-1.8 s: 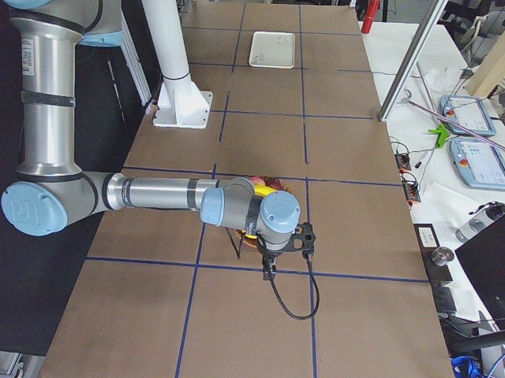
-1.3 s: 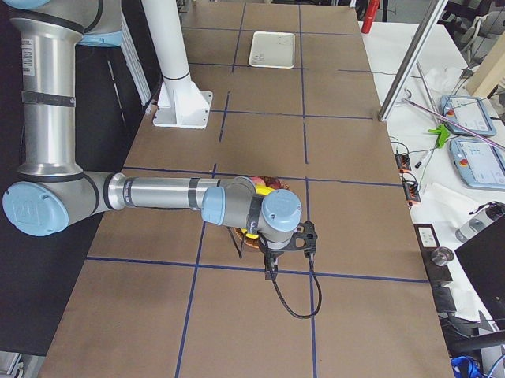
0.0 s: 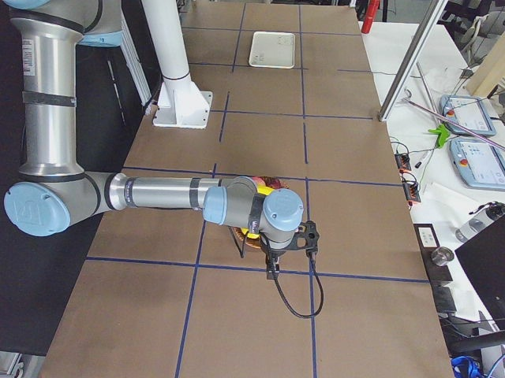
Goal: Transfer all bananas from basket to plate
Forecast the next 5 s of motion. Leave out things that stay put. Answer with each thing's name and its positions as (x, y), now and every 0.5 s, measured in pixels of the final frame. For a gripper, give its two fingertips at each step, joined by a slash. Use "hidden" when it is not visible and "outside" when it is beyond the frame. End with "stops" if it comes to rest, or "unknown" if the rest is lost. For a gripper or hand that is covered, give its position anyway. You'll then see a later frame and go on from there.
robot's right gripper: (270, 242)/(270, 271) (271, 239)/(272, 269) (281, 230)/(284, 259) (284, 217)/(288, 245) (283, 200)/(285, 227) (269, 197)/(270, 222) (260, 200)/(260, 224) (255, 203)/(255, 226) (252, 207)/(251, 230) (251, 212)/(250, 233) (253, 210)/(253, 221)

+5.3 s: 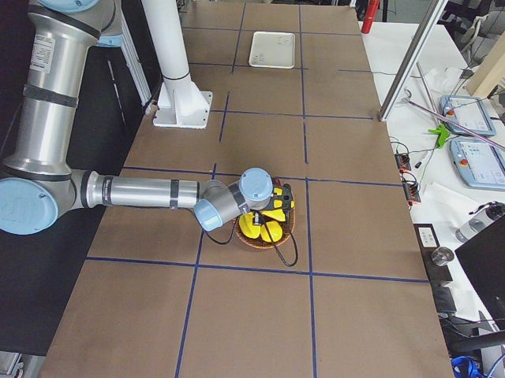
yellow banana 1: (264, 214) (278, 181) (293, 147) (308, 114) (294, 94) (280, 77) (277, 71) (275, 69) (273, 67) (276, 58) (279, 47)
robot's left gripper: outside outside outside (298, 7)/(299, 9) (296, 30)/(300, 29) (287, 54)/(294, 50) (276, 70)/(283, 64) (273, 76)/(279, 71) (277, 76)/(279, 74) (279, 75)/(281, 73) (289, 68)/(292, 68)
robot's right gripper: (258, 203)/(258, 214) (268, 191)/(268, 202) (290, 149)/(292, 160) (297, 112)/(298, 121) (283, 95)/(283, 103) (266, 76)/(266, 84) (264, 71)/(264, 78) (260, 68)/(261, 76) (258, 67)/(259, 76) (257, 59)/(258, 78) (256, 54)/(257, 74)

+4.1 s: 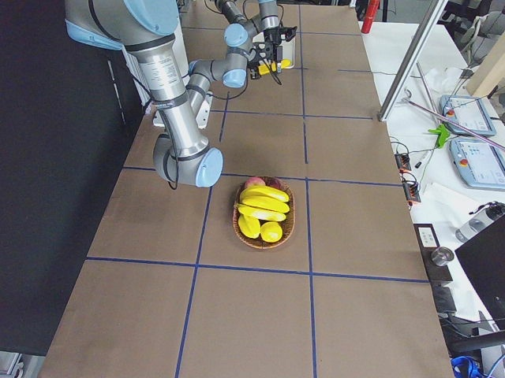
yellow banana 1: (273, 67) (276, 56) (280, 45) (283, 34) (278, 31) (278, 34) stops
robot's left gripper: (277, 76)/(279, 74) (280, 74)/(282, 73) (291, 64)/(293, 65) (288, 41)/(290, 43) (280, 35)/(281, 37) (282, 35)/(283, 38) (282, 32)/(284, 39) (284, 30)/(286, 39) stops
robot's right gripper: (258, 67)/(259, 76) (257, 59)/(258, 78) (256, 54)/(257, 74) (264, 62)/(263, 80) (268, 66)/(267, 85) (269, 67)/(268, 86) (271, 71)/(269, 89) (274, 86)/(271, 105) (269, 119)/(269, 137) (260, 152)/(264, 172) (258, 178)/(260, 200)

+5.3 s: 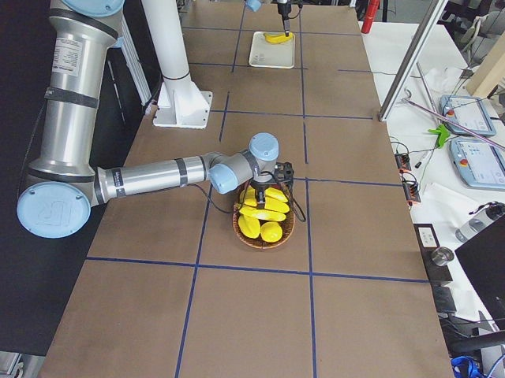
yellow banana 2: (265, 204) (265, 204) (265, 204) (265, 204) (265, 204) (269, 198) (278, 188) (286, 177) (295, 132) (298, 96) (289, 83)
robot's left gripper: (285, 30)/(287, 36) (285, 30)/(287, 36) (285, 30)/(287, 36) (285, 30)/(287, 36) (286, 30)/(287, 36) (286, 30)/(287, 36) (286, 30)/(287, 37) (286, 30)/(287, 37) (289, 32)/(291, 38) (297, 42)/(302, 45) (294, 50)/(302, 48)
robot's right gripper: (258, 186)/(259, 206) (258, 190)/(259, 208) (258, 191)/(259, 209) (257, 191)/(258, 209) (256, 193)/(257, 209) (256, 196)/(257, 204) (262, 182)/(263, 190) (274, 171)/(275, 180) (291, 125)/(293, 133) (287, 90)/(288, 97) (276, 77)/(277, 84)

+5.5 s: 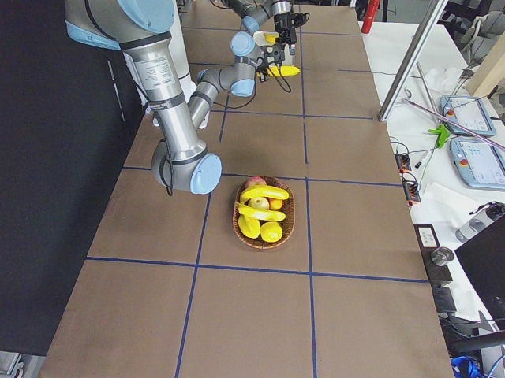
yellow banana 2: (281, 71) (280, 70) (279, 69) (280, 68) (281, 60) (282, 50) (282, 45) (279, 44) stops
robot's left gripper: (284, 60)/(293, 56) (280, 73)/(288, 69) (282, 75)/(286, 73) (284, 74)/(287, 72) (291, 69)/(294, 68) (291, 50)/(293, 52) (284, 44)/(286, 46) (283, 41)/(285, 44) (283, 37)/(287, 44) stops
robot's right gripper: (267, 68)/(268, 75) (266, 66)/(267, 73) (266, 66)/(267, 73) (265, 60)/(266, 77) (265, 57)/(266, 77) (278, 71)/(277, 91) (284, 84)/(281, 103) (283, 91)/(280, 110) (279, 107)/(277, 126) (262, 142)/(262, 161) (259, 167)/(258, 185)

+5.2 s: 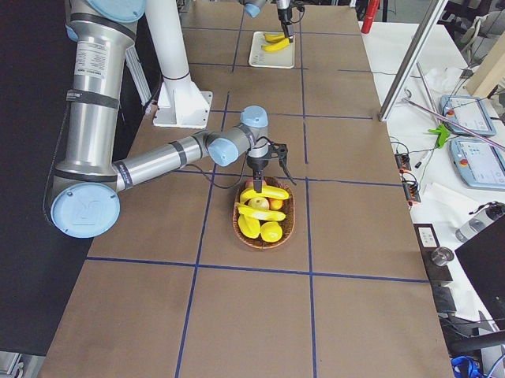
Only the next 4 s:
yellow banana 3: (264, 192) (264, 192) (263, 189) (261, 185) (272, 144) (283, 100) (277, 85) (270, 71) (270, 68)
robot's left gripper: (286, 38)/(291, 43) (286, 38)/(291, 43) (287, 38)/(291, 43) (287, 39)/(291, 44) (288, 40)/(293, 44) (293, 44)/(299, 46) (289, 52)/(297, 51) (281, 61)/(289, 59) (272, 72)/(278, 69)
robot's right gripper: (260, 174)/(259, 192) (259, 184)/(259, 200) (256, 187)/(257, 197) (255, 180)/(256, 188) (263, 150)/(265, 159) (277, 96)/(277, 106) (267, 78)/(267, 87) (260, 65)/(260, 74) (260, 61)/(260, 71)

